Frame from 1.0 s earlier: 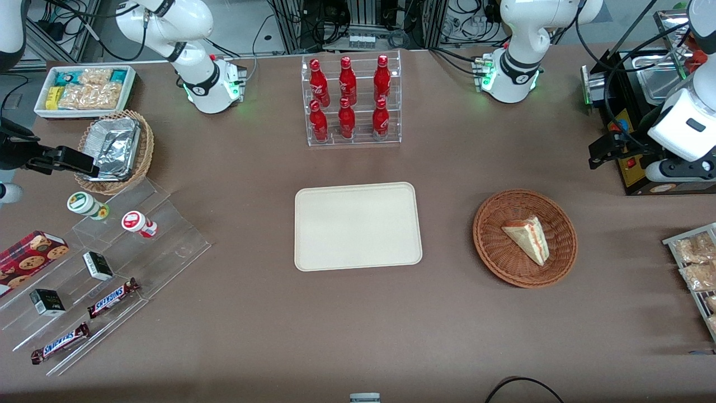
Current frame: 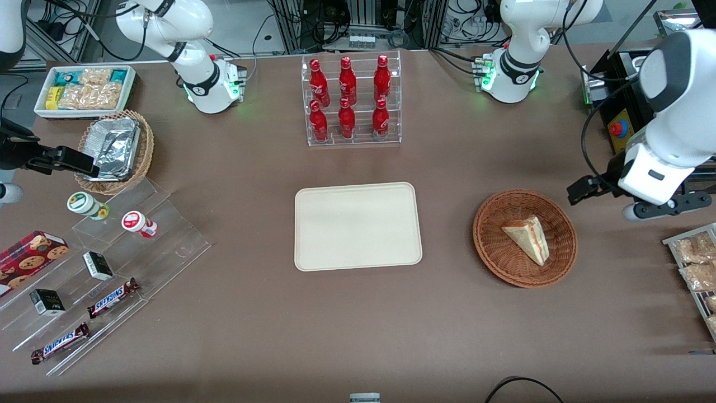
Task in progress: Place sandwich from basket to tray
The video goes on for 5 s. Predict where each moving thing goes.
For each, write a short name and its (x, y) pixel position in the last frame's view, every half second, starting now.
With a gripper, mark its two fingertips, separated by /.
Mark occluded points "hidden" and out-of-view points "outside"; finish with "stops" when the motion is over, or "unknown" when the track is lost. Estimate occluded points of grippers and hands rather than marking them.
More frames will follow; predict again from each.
triangular sandwich: (529, 238) (529, 238) (529, 238) (529, 238) (529, 238) (529, 238) (529, 238) (532, 233) (456, 225) (395, 224) (366, 223)
gripper: (572, 201)/(612, 193) (552, 221)/(583, 206) (535, 226)/(560, 210) (526, 232)/(550, 216) (522, 234)/(546, 219) (520, 236)/(538, 224) (525, 231)/(531, 227) (528, 218)/(533, 215) (447, 203)/(452, 202) (387, 204)/(392, 203) (363, 207)/(368, 207)

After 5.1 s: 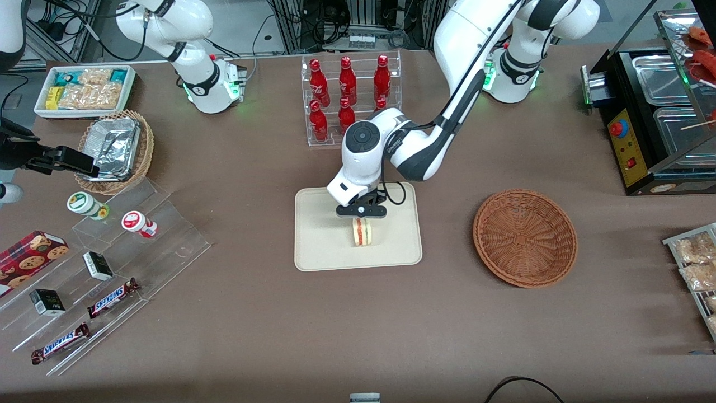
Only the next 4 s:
gripper: (360, 208)/(365, 208) (357, 206)/(362, 206) (352, 207)/(365, 208) (353, 207)/(386, 206) (417, 198)/(454, 189) (492, 198)/(533, 189) (560, 183)/(604, 178) (596, 176)/(641, 172) (595, 176)/(641, 173)

